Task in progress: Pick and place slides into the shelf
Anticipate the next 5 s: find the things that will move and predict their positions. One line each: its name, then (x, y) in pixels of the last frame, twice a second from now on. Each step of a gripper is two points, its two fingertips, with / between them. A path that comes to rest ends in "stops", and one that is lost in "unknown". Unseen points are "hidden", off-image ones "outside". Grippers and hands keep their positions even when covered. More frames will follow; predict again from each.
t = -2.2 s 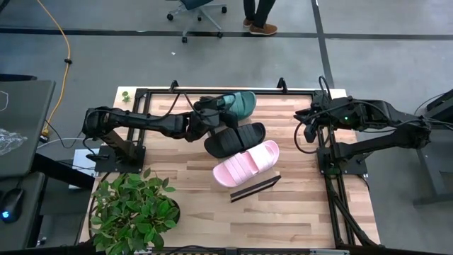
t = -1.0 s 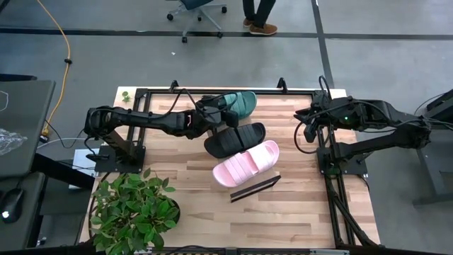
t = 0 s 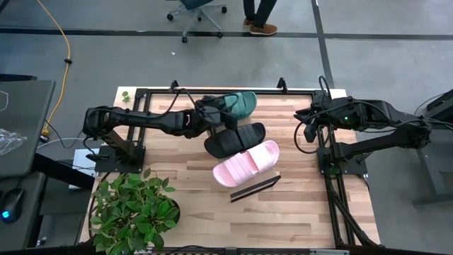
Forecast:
robot's left gripper: (225, 105)/(231, 107) (222, 102)/(228, 105) (219, 98)/(224, 103) (208, 93)/(212, 100) (199, 104)/(200, 113) (180, 106)/(181, 115) (166, 113)/(166, 113) (166, 117)/(166, 117) (171, 122)/(171, 122) (176, 123)/(176, 123) (177, 125)/(177, 125)
robot's right gripper: (294, 116)/(295, 113) (295, 116)/(296, 113) (297, 114)/(299, 112) (312, 107)/(313, 105) (316, 107)/(316, 105) (315, 111)/(316, 109) (328, 106)/(327, 106) (332, 107)/(332, 107) (325, 111)/(325, 111) (314, 118)/(314, 118) (310, 120)/(310, 120)

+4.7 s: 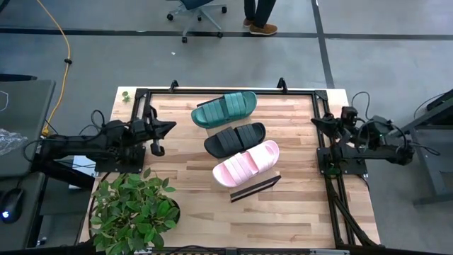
robot's left gripper: (177, 124)/(177, 124) (178, 128)/(178, 128) (174, 132)/(174, 132) (176, 135)/(176, 135) (178, 139)/(178, 139) stops
robot's right gripper: (311, 120)/(311, 120) (310, 120)/(310, 120) (311, 119)/(311, 119) (311, 119)/(311, 119) (311, 118)/(311, 118) (316, 117)/(316, 117) (323, 117)/(323, 117) (326, 119)/(326, 119) (322, 124)/(322, 124) (315, 132)/(315, 132) (302, 140)/(302, 140)

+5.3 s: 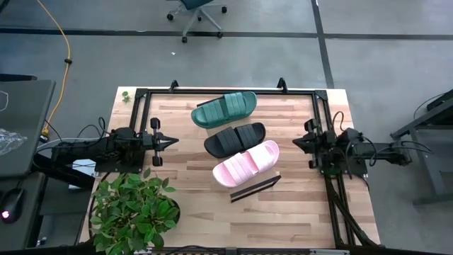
robot's right gripper: (293, 141)/(293, 141) (287, 147)/(287, 147) stops

